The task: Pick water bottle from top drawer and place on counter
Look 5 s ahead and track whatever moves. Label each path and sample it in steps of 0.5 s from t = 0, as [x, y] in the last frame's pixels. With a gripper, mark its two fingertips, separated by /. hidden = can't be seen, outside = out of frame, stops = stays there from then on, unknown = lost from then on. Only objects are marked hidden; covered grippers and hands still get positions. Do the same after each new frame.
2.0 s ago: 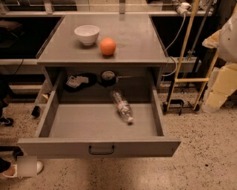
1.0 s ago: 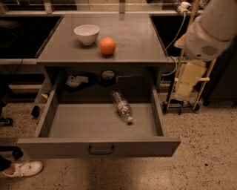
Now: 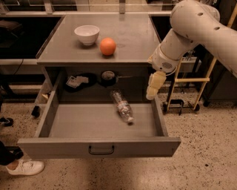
robot gripper with yellow fingers: [149, 99]/[148, 61] [136, 96]/[141, 63] [123, 94]/[135, 64] [122, 96]/[135, 67] [118, 103]/[133, 77] [113, 109]/[131, 85] [110, 112]/[130, 89] [105, 114]/[128, 94] [106, 113]/[126, 99] [111, 111]/[125, 102] [116, 105]/[126, 98]

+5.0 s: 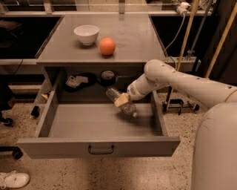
clear plastic water bottle: [121, 102] [135, 88] [144, 80] [149, 86] [168, 89] [177, 83] [165, 68] [153, 57] [147, 42] [142, 41] [138, 33]
robot gripper with yellow fingers: [116, 105]/[126, 98] [129, 92]/[139, 84] [137, 83]/[148, 76] [142, 89]/[152, 81] [159, 93]/[170, 83] [167, 87]/[178, 78] [157, 70]/[168, 64] [145, 57]/[157, 52] [139, 43]/[151, 38] [134, 43]/[147, 38] [131, 35]/[144, 31]

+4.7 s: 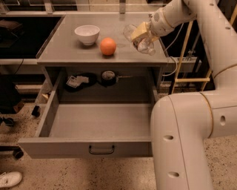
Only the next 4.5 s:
clear plastic water bottle: [139, 40] [138, 30] [140, 27] [142, 32] [144, 42] [145, 48] [145, 48] [147, 48] [150, 48] [150, 48]
robot gripper with yellow fingers: [132, 41]/[144, 36] [131, 32]/[143, 29] [133, 30]/[145, 27] [135, 36]/[148, 32] [137, 47]/[150, 41] [138, 53]/[151, 47] [138, 53]/[150, 47] [133, 53]/[156, 45] [129, 46]/[165, 35] [127, 34]/[170, 24]

